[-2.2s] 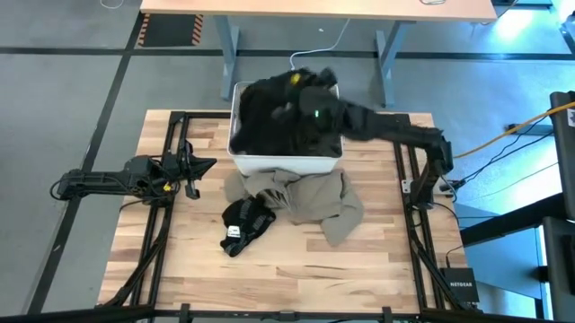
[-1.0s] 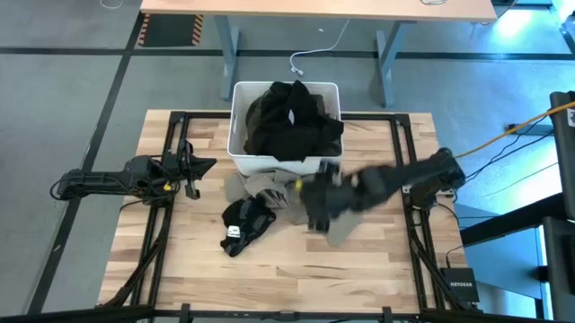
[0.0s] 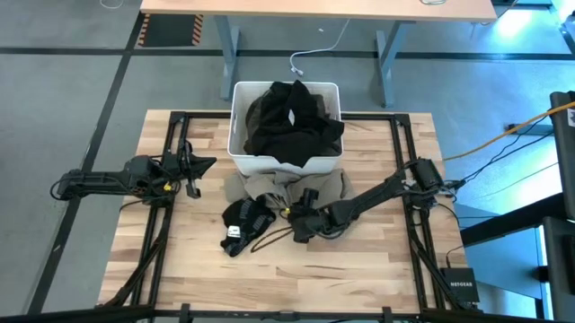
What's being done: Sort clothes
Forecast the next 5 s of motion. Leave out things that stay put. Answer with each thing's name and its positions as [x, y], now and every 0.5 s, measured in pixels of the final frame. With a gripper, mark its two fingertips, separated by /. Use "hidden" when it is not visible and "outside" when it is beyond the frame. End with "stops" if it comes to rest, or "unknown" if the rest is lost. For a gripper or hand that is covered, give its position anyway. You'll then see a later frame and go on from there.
white plastic basket: [286, 127] [287, 129] [289, 131] [291, 134] [293, 135] stops
large black garment: [293, 126] [294, 126] [296, 128] [298, 131] [299, 134] stops
grey-beige garment: [303, 199] [304, 202] [302, 211] [300, 194] [297, 157] [295, 120] [288, 124] [283, 131] stops
black underwear with white label: [246, 225] [248, 227] [249, 230] [249, 234] [250, 237] stops
right gripper: [276, 203]/[281, 222] [278, 207]/[281, 215] [281, 216]/[282, 220] [284, 192]/[285, 196] [288, 144]/[287, 148] [291, 97]/[290, 100] [279, 114]/[278, 118] [274, 132]/[272, 139] [273, 128]/[269, 145] [279, 138]/[275, 154] [279, 158]/[277, 174]

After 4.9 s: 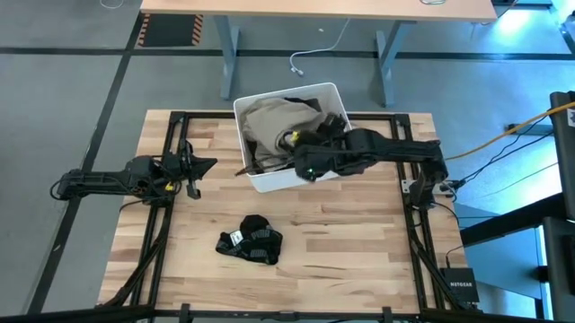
black underwear with white label: [251, 241] [251, 241] [251, 241] [251, 239] [265, 215] [275, 155] [278, 128] [280, 131] stops
right gripper: [283, 145]/[279, 161] [262, 208]/[265, 228] [253, 234]/[259, 256] [252, 237]/[255, 248] [258, 214]/[259, 217] [282, 123]/[282, 127] [305, 82]/[301, 90] [320, 96]/[313, 110] [330, 139]/[325, 159] [326, 185]/[326, 197] [337, 187]/[337, 191]

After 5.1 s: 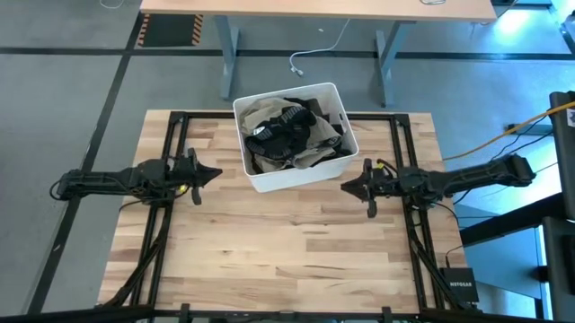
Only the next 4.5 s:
left gripper: [223, 170]/[223, 172] [223, 170]/[223, 173] [220, 181]/[220, 184] [223, 178]/[223, 179] stops
right gripper: [341, 186]/[341, 188] [346, 184]/[346, 186] [350, 188]/[350, 190] stops

